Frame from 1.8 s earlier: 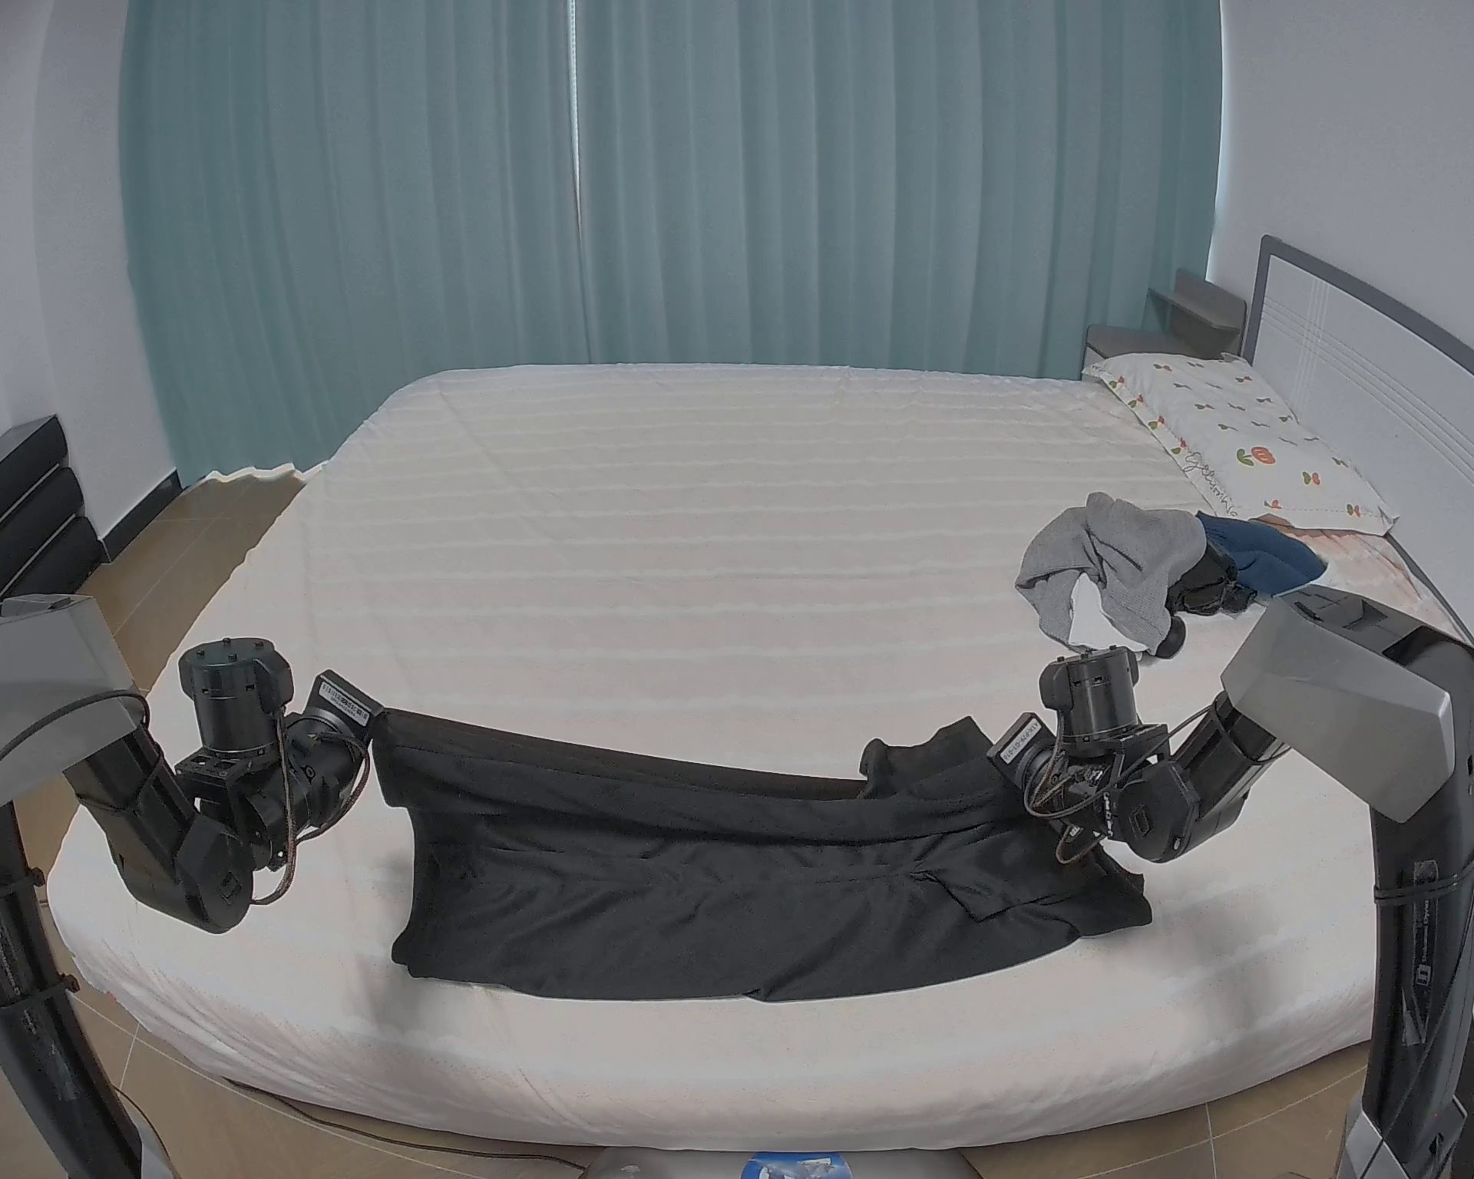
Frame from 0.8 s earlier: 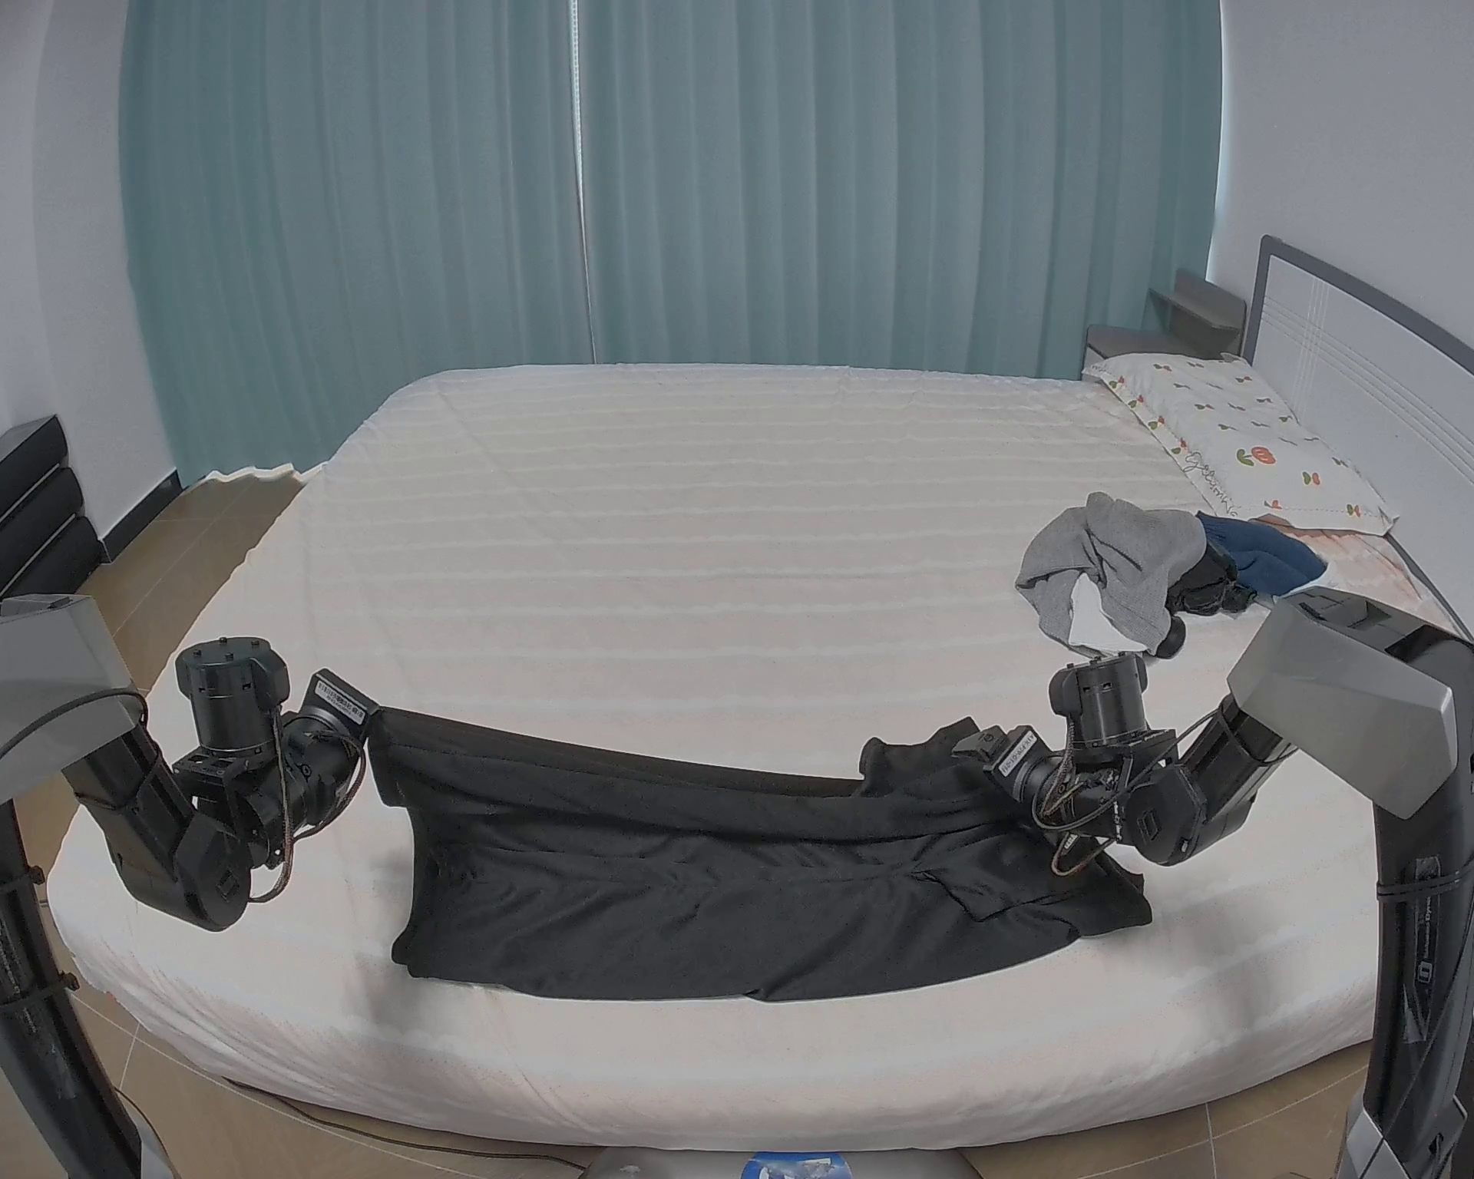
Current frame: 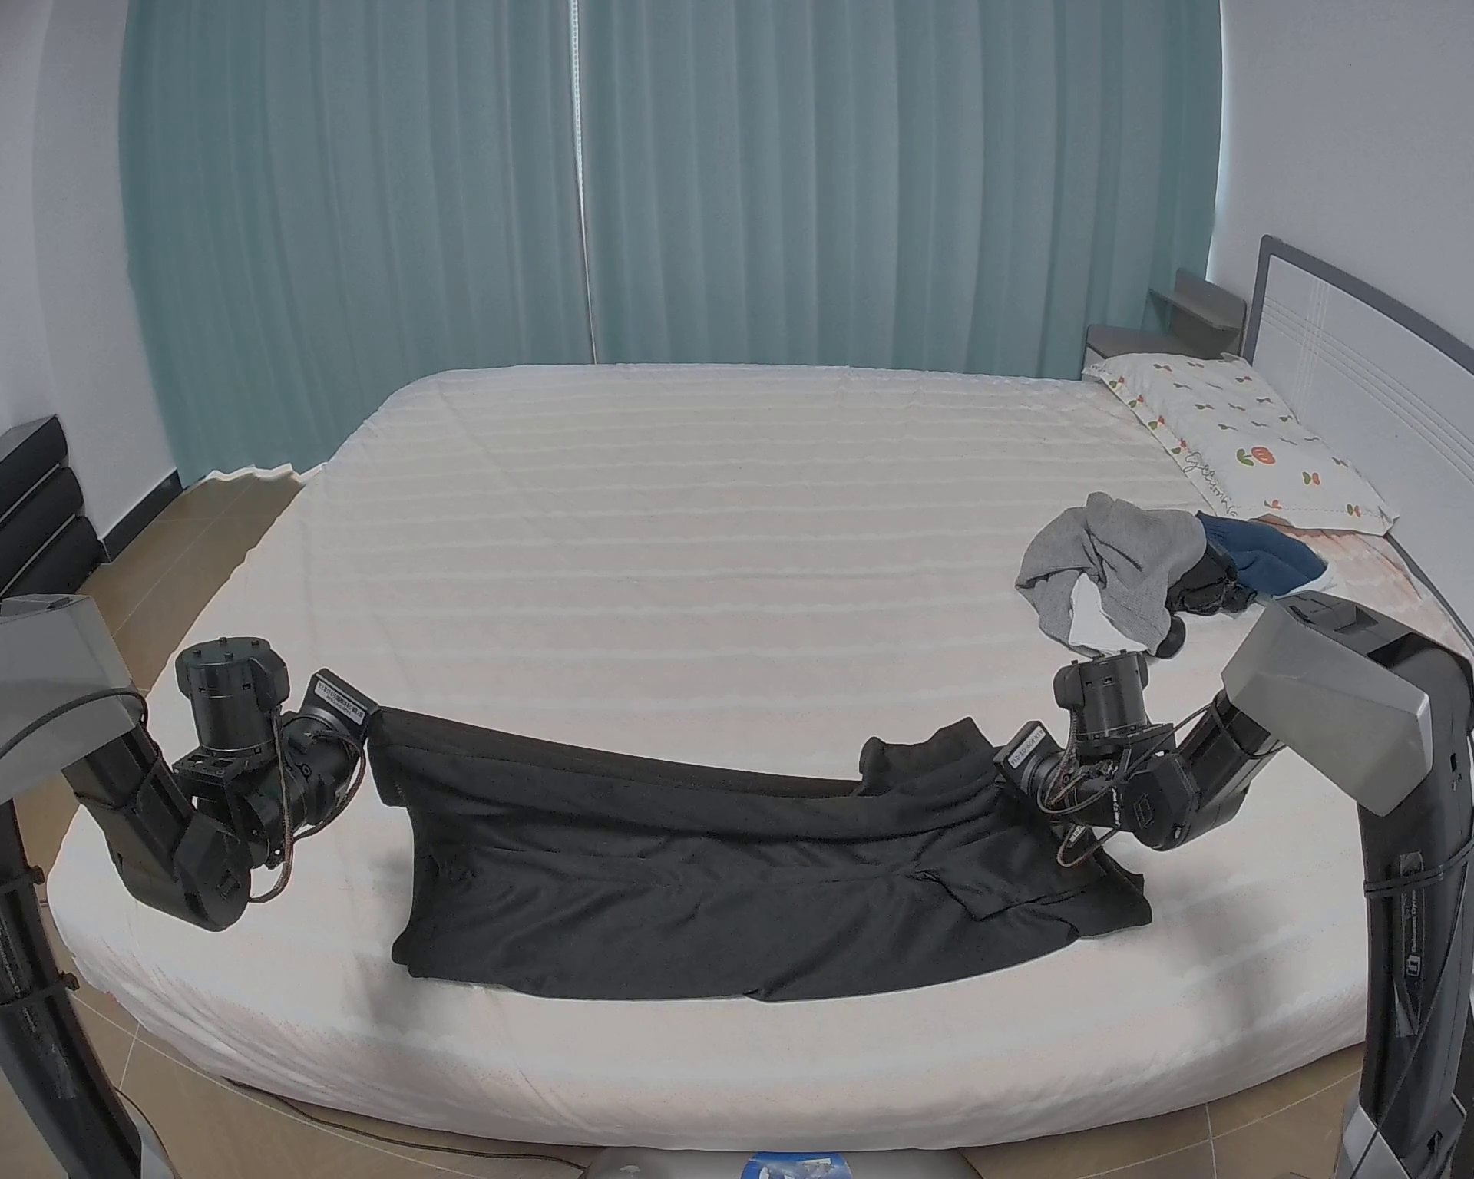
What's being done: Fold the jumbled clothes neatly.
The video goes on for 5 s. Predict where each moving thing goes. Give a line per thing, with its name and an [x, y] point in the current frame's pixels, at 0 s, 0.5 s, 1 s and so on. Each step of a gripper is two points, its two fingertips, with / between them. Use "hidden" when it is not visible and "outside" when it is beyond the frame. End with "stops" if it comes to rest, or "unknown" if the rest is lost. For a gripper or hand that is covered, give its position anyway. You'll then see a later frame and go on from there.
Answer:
robot's left gripper: [369, 713]/[371, 708] [359, 684]/[361, 679] [359, 706]/[361, 701] [376, 701]/[378, 696] [382, 775]/[385, 772] [400, 842]/[409, 837] [351, 849]/[424, 808] [389, 850]/[452, 797] [404, 854]/[472, 813] [427, 876]/[502, 841] [455, 863]/[460, 860]
robot's right gripper: [1004, 770]/[1007, 774] [1022, 698]/[1024, 702] [1029, 694]/[1031, 699] [1035, 676]/[1037, 680] [1035, 750]/[1038, 753] [1031, 795]/[1039, 801] [1033, 729]/[1097, 782] [1041, 715]/[1096, 776] [1067, 722]/[1121, 786] [1104, 750]/[1145, 818] [1105, 764]/[1146, 831]

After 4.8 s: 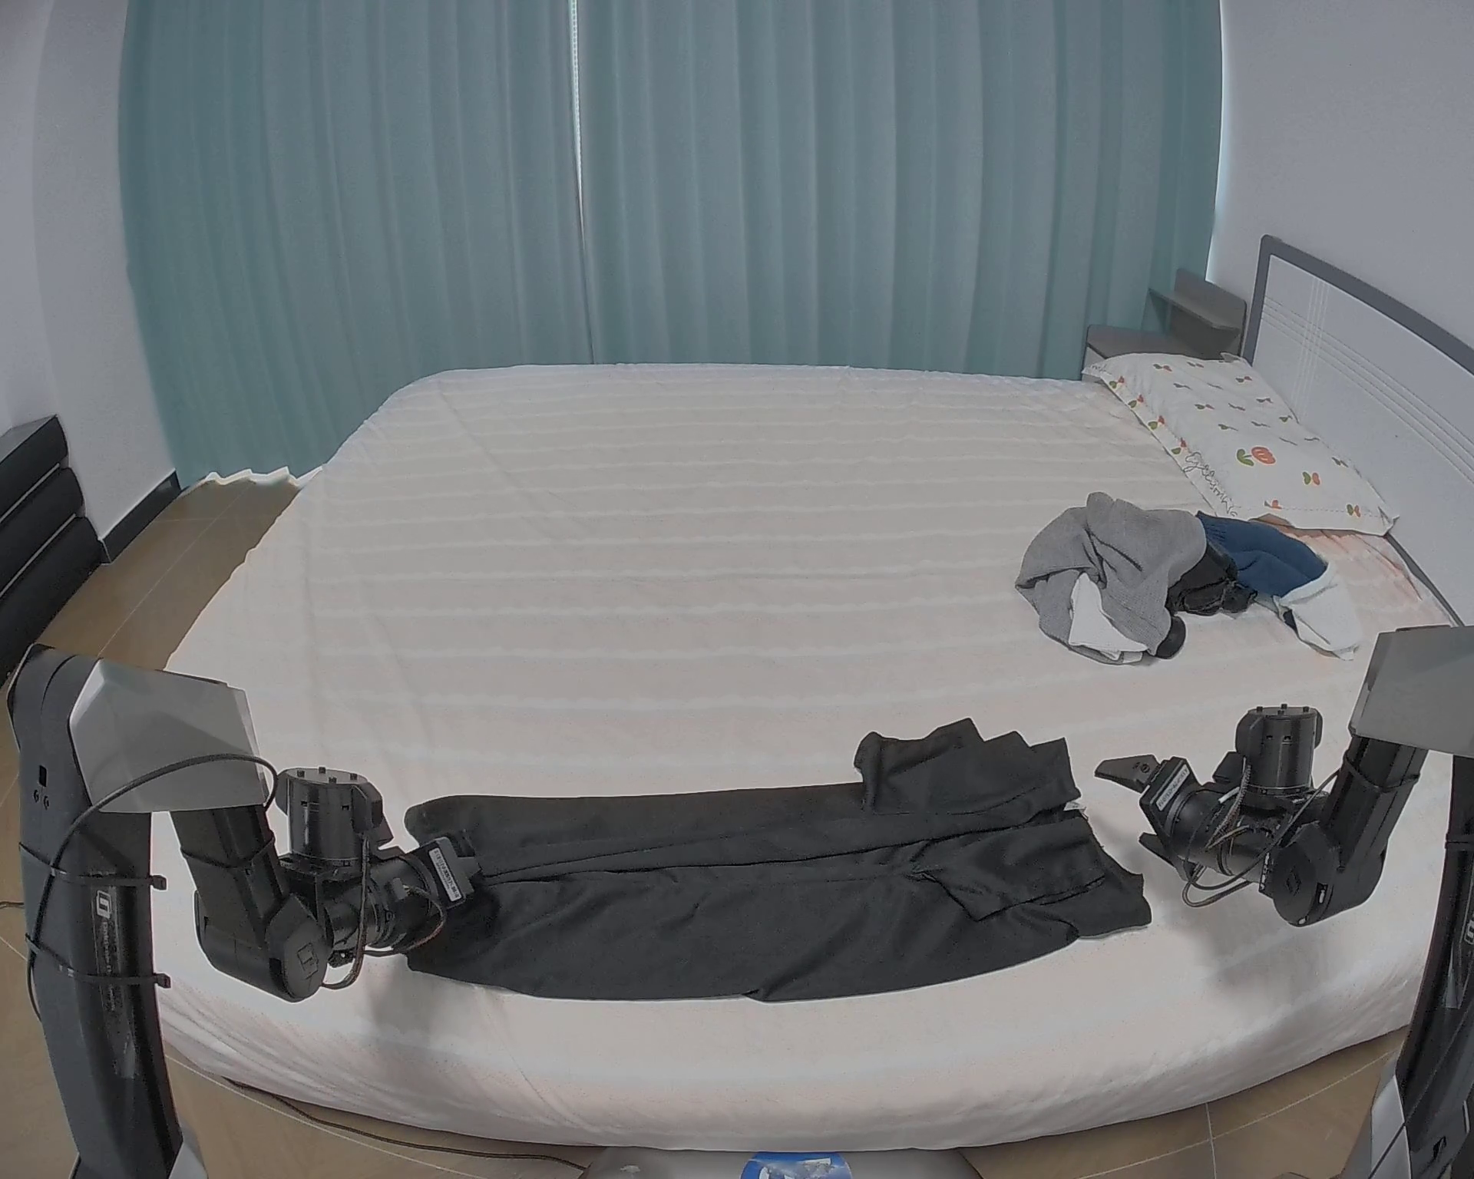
black shirt: [778, 877] [776, 879] [773, 869] [770, 853] [772, 848] [747, 847] [697, 845] [648, 843] [634, 855] stops
robot's left gripper: [456, 873]/[474, 865] [441, 850]/[447, 847] [435, 850]/[441, 847] [437, 835]/[442, 831] [459, 810]/[464, 806] [496, 790]/[502, 785] [559, 780]/[566, 776] [653, 738]/[661, 733] [683, 745]/[713, 730] [628, 772]/[725, 718] [534, 846]/[601, 760]
robot's right gripper: [1105, 760]/[1146, 827] [1105, 766]/[1146, 833] [1105, 765]/[1146, 832] [1101, 763]/[1142, 830] [1100, 760]/[1141, 827] [1102, 756]/[1141, 826] [1100, 756]/[1139, 826] [1089, 762]/[1129, 831] [1085, 766]/[1126, 834] [1082, 770]/[1123, 839] [1064, 774]/[1109, 840]

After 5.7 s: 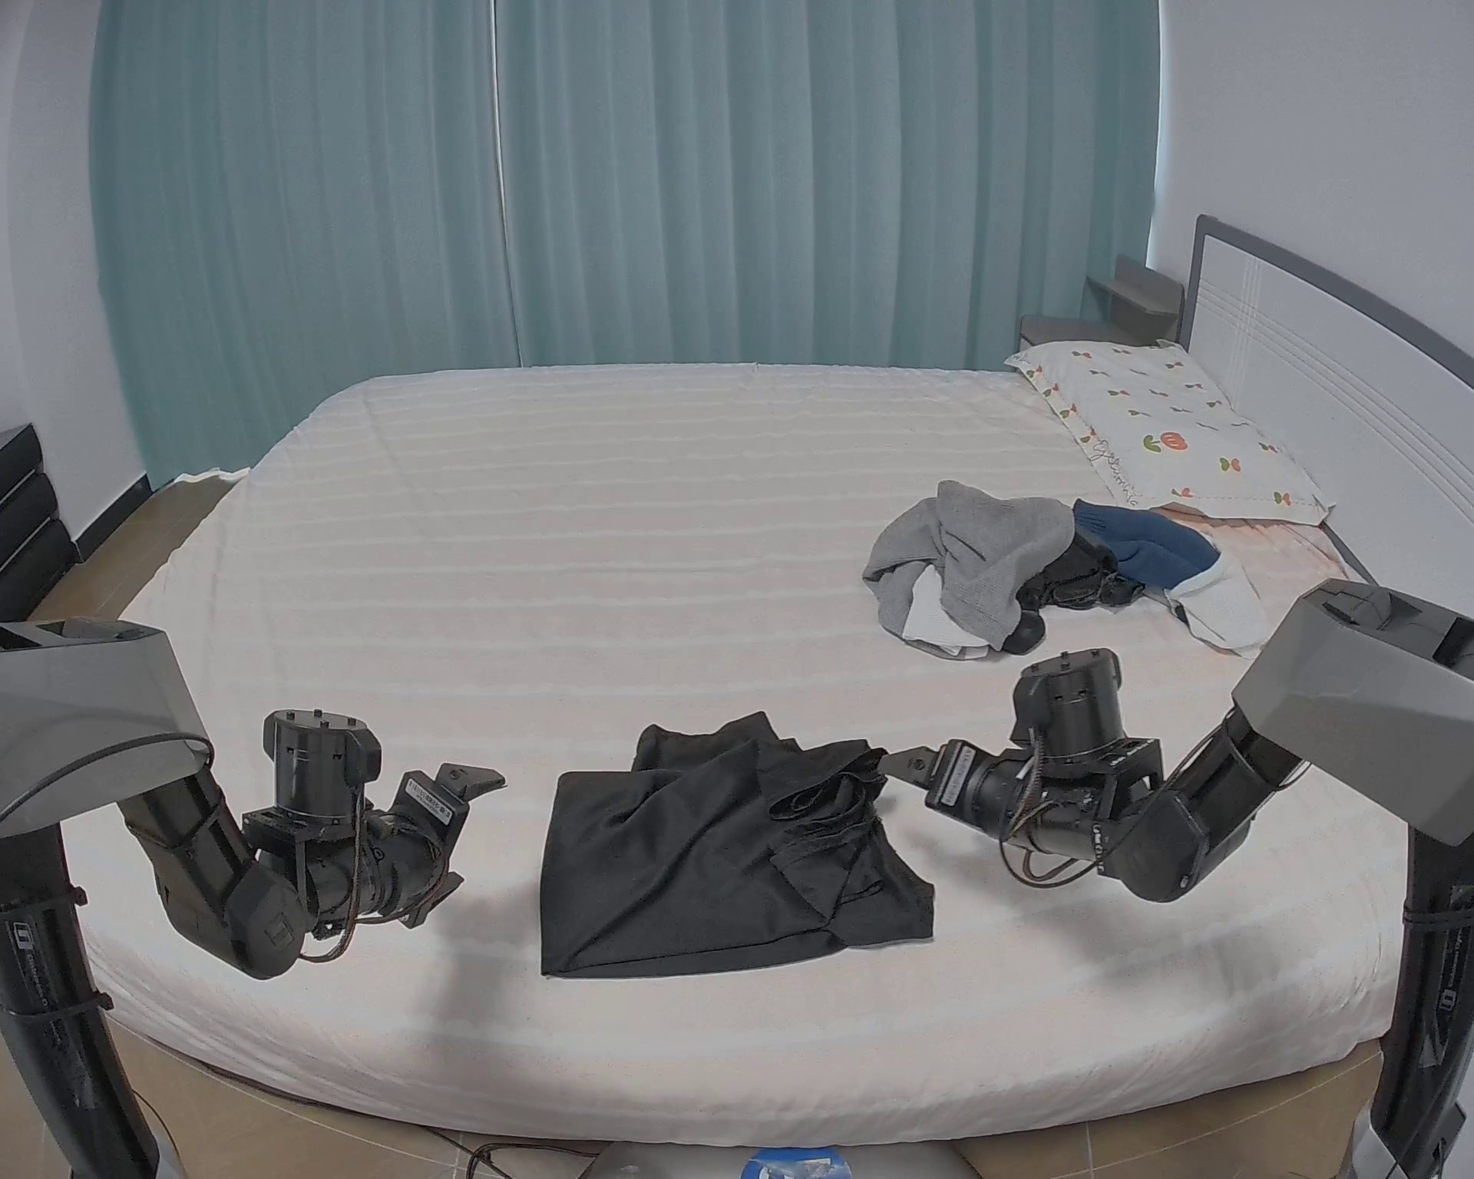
black shirt: [732, 859] [843, 873] [845, 873] stops
robot's left gripper: [459, 875]/[500, 782] [456, 889]/[497, 799] [455, 900]/[497, 812] stops
robot's right gripper: [891, 752]/[975, 794] [885, 796]/[981, 811] [990, 838]/[1081, 850] [975, 821]/[1066, 834] [975, 851]/[1038, 858] [1028, 865]/[1034, 865] [989, 786]/[1076, 811] [875, 759]/[952, 811] [853, 767]/[927, 816] [916, 680]/[984, 727] [939, 691]/[1002, 734]

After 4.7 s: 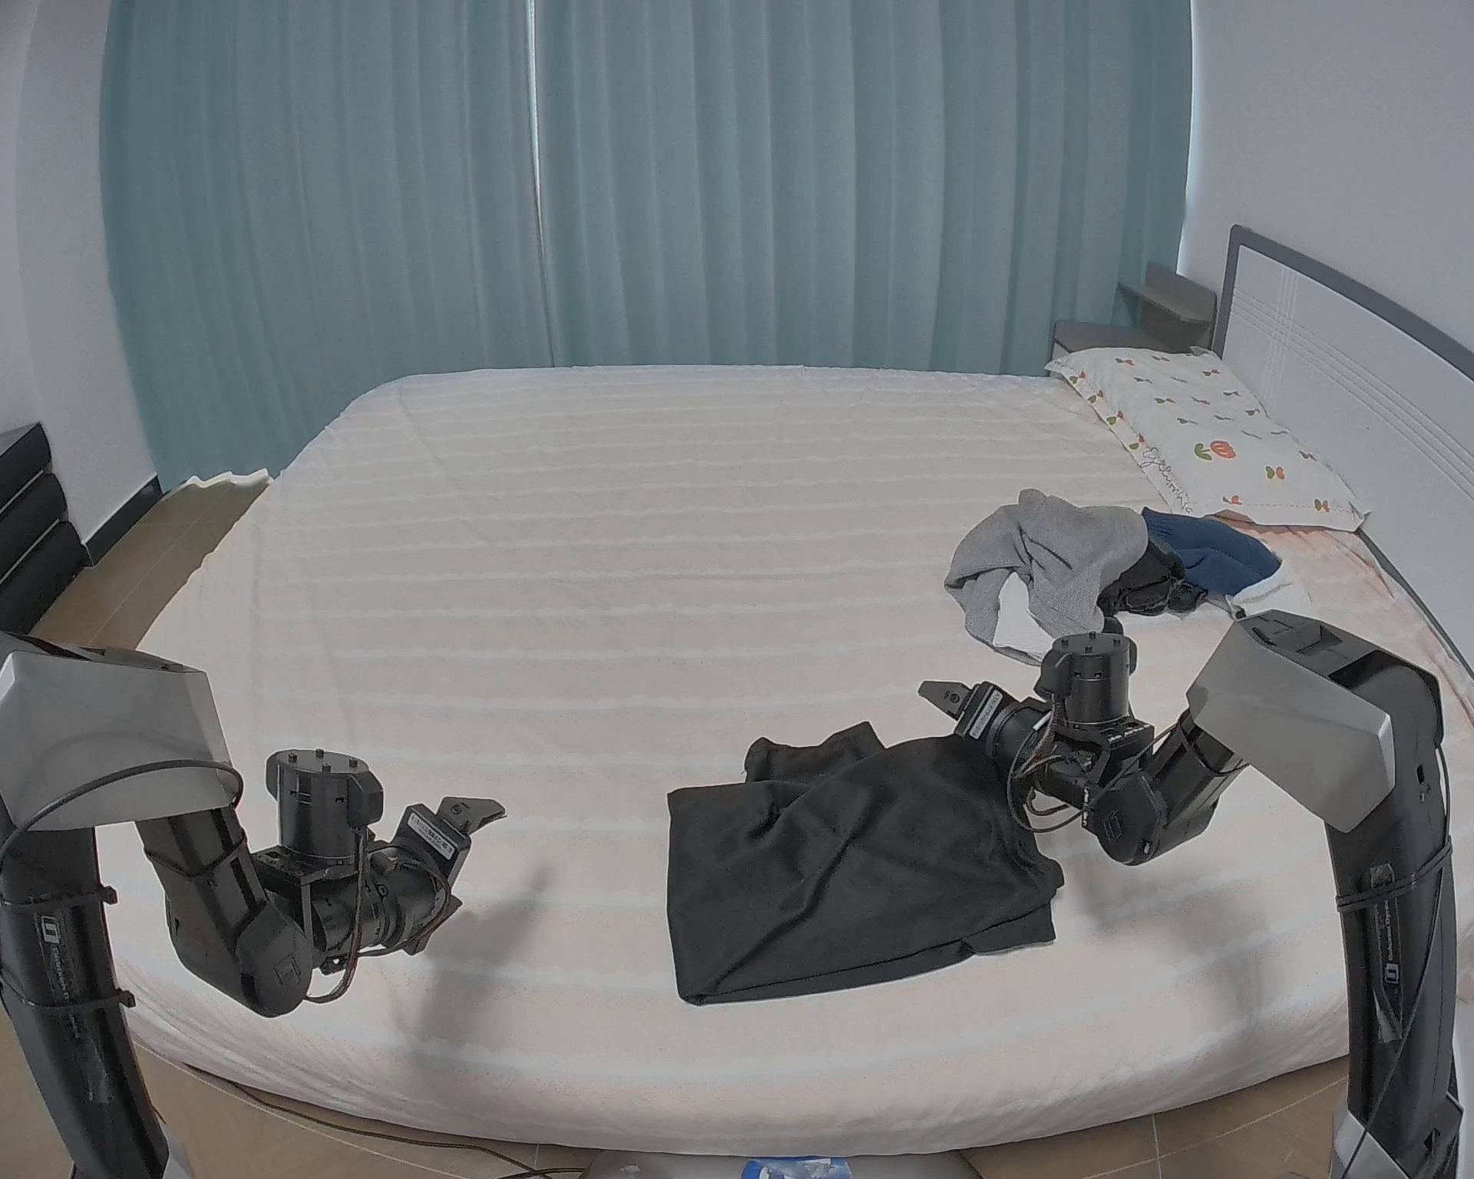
robot's right gripper: [934, 677]/[999, 723] [955, 713]/[988, 734] [995, 720]/[998, 723] [974, 702]/[1036, 745] [1005, 806]/[1065, 848] [1034, 849]/[1046, 855] [1069, 856]/[1072, 858] [1080, 882]/[1084, 883] [1052, 888]/[1105, 902] [1037, 761]/[1092, 808] [989, 686]/[1033, 746]

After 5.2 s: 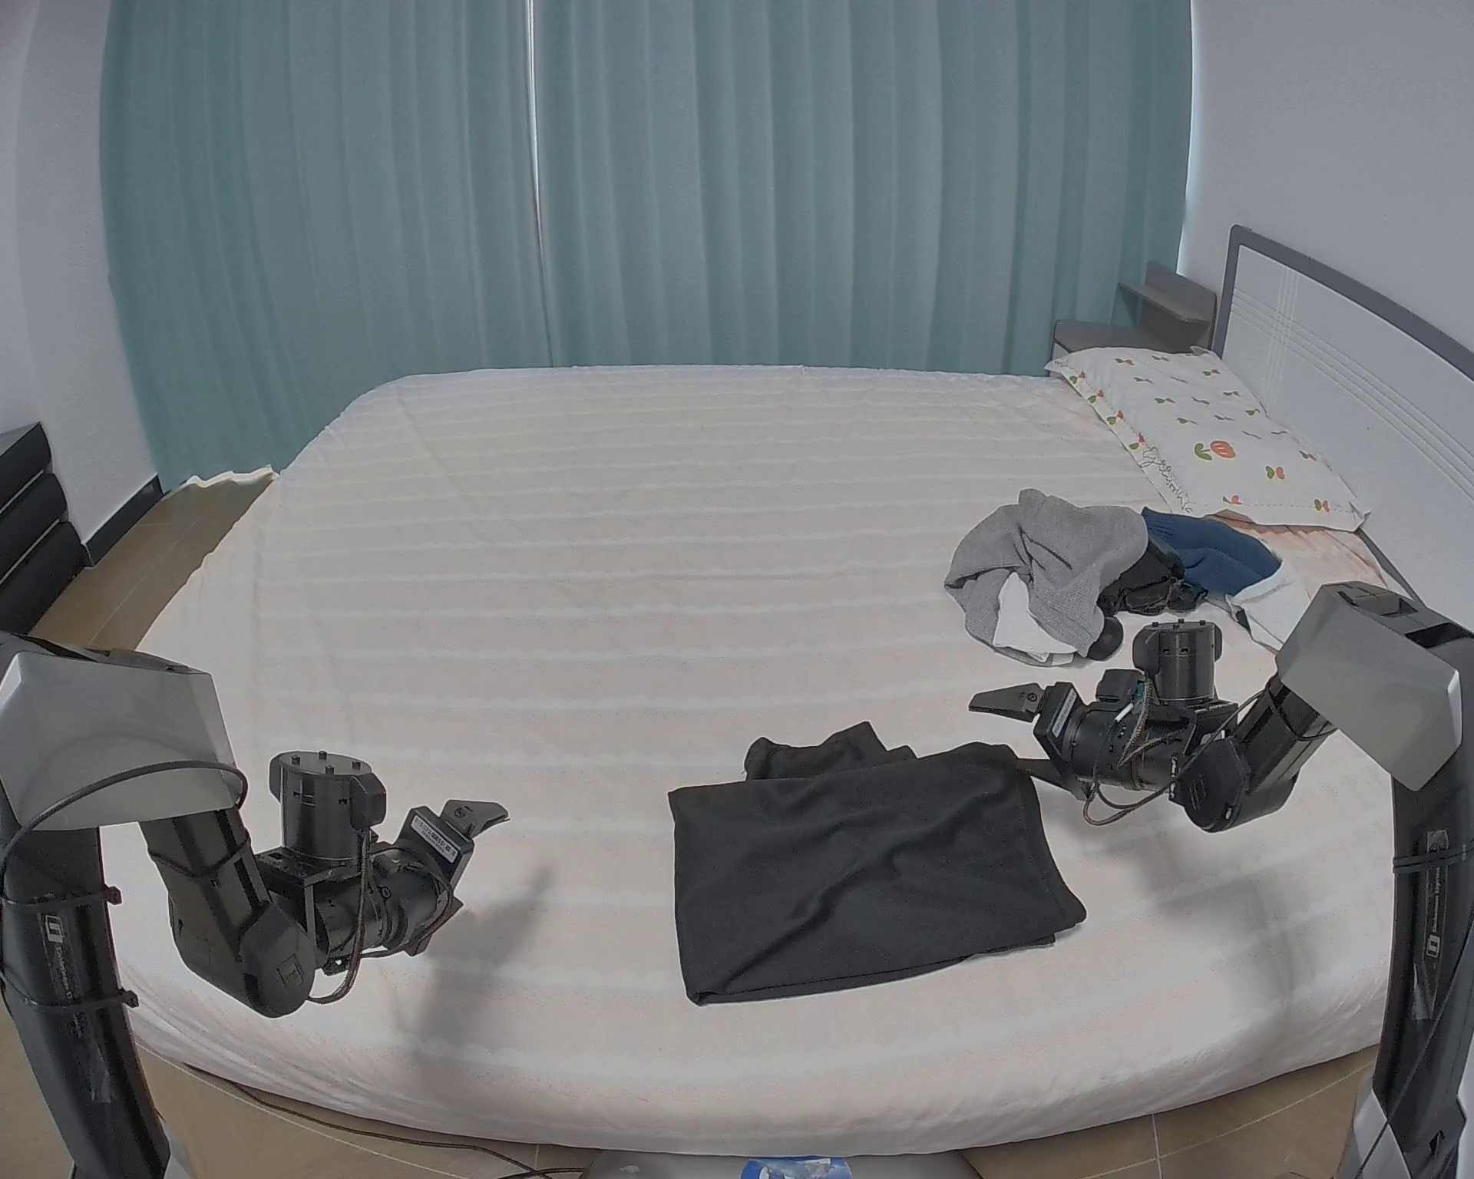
robot's left gripper: [458, 900]/[502, 815] [458, 901]/[502, 816] [458, 900]/[502, 815] [458, 900]/[502, 815] [458, 900]/[502, 815] [458, 901]/[502, 816] [458, 901]/[502, 816] [458, 900]/[502, 815] [465, 880]/[507, 794] [534, 808]/[591, 734] [618, 797]/[687, 733]
robot's right gripper: [977, 693]/[1021, 752] [970, 705]/[1014, 763] [964, 705]/[1008, 762] [958, 706]/[1002, 763] [980, 731]/[990, 744] [1000, 729]/[1003, 732] [980, 707]/[1013, 754] [979, 715]/[1002, 748] [1007, 728]/[1009, 731] [1006, 730]/[1008, 734] [994, 734]/[996, 738]

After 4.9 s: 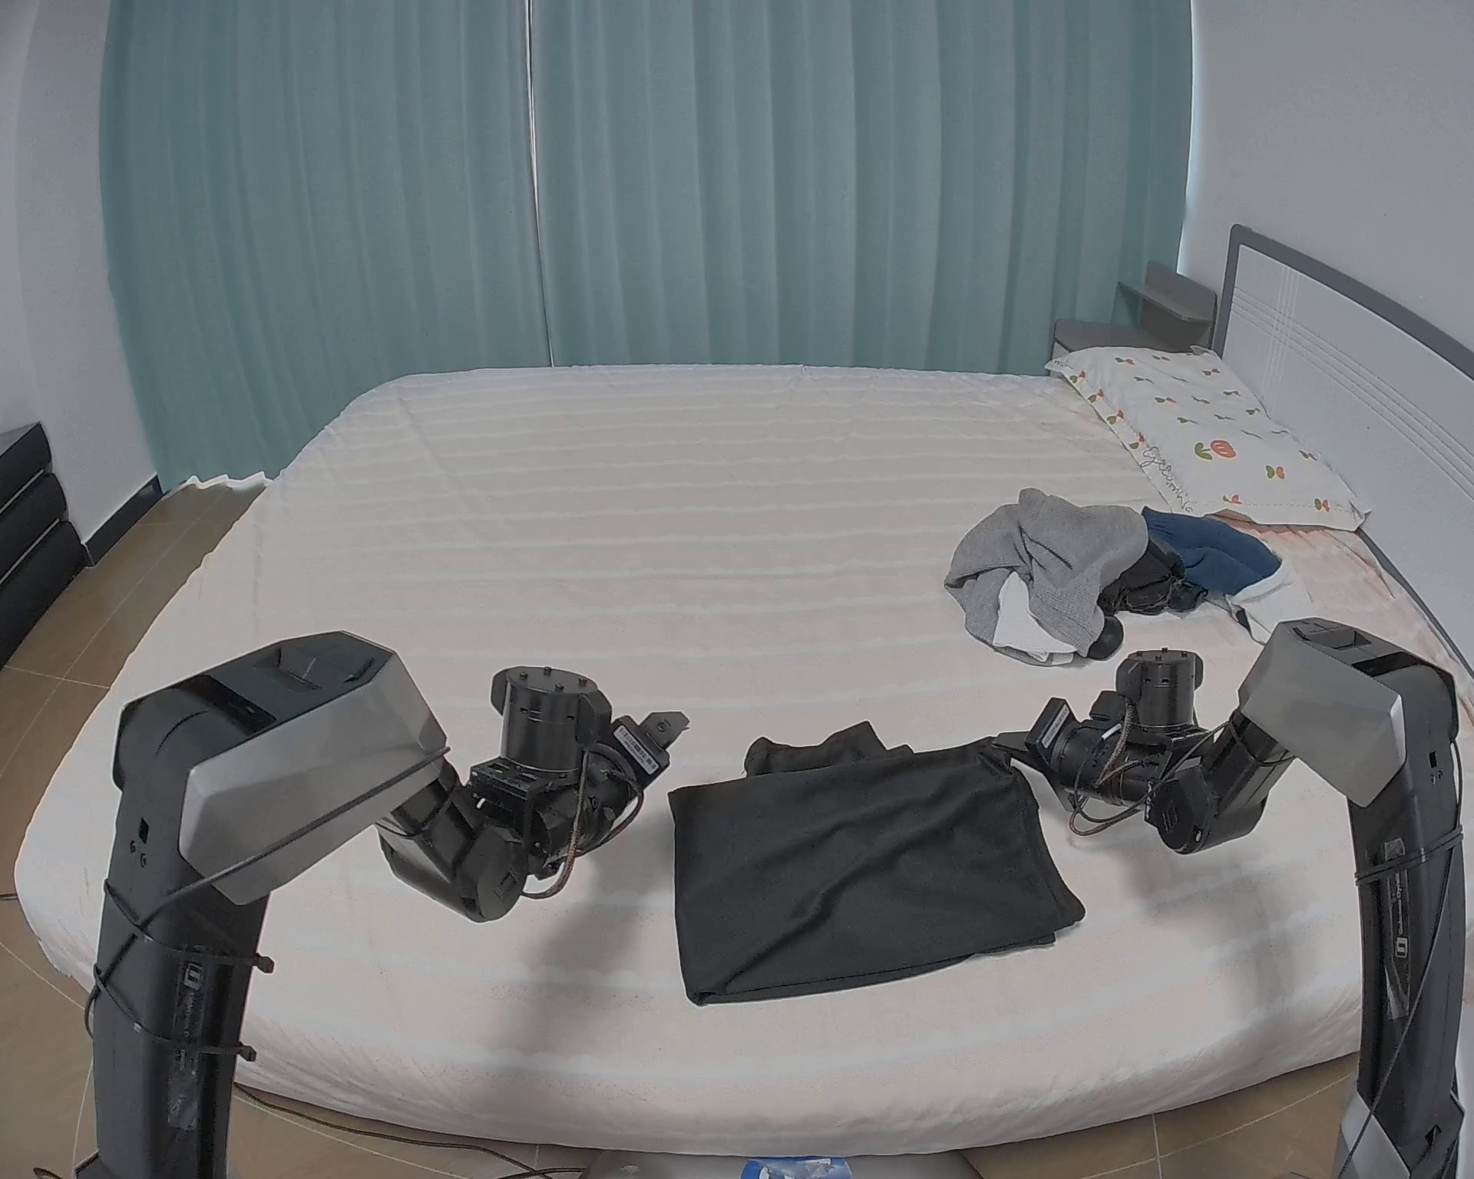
robot's left gripper: [608, 788]/[675, 722] [649, 808]/[722, 750] [684, 792]/[689, 788] [663, 777]/[668, 773] [643, 798]/[682, 768] [626, 805]/[696, 745] [598, 827]/[662, 759] [597, 822]/[661, 753] [597, 822]/[661, 752] [597, 824]/[661, 754] [616, 838]/[691, 784]
robot's right gripper: [1000, 731]/[1002, 735] [991, 734]/[993, 737] [993, 722]/[995, 726] [1002, 712]/[1004, 715] [987, 710]/[1009, 739] [1006, 752]/[1054, 806] [998, 828]/[1055, 871] [1005, 867]/[1039, 884] [1040, 898]/[1044, 899] [1023, 893]/[1059, 900] [1019, 797]/[1074, 839]

